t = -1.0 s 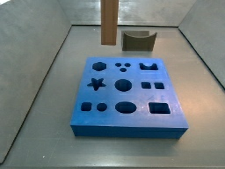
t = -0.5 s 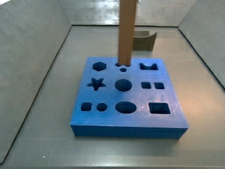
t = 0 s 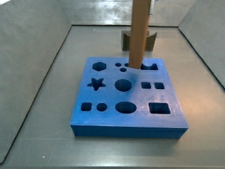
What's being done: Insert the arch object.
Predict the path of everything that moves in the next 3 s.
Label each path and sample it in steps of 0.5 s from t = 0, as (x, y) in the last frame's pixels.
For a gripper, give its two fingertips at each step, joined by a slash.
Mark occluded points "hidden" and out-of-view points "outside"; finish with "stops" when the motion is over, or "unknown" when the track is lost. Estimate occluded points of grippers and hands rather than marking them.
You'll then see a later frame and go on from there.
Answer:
brown arch peg: (139, 33) (147, 32) (152, 33) (151, 33) (152, 35) (155, 40) (153, 47)
gripper: (154, 12)/(135, 10) (164, 13)/(147, 11) (165, 16)/(152, 12) (160, 19)/(152, 14) (156, 22)/(153, 15) (161, 28)/(157, 21) (157, 42)/(154, 35)

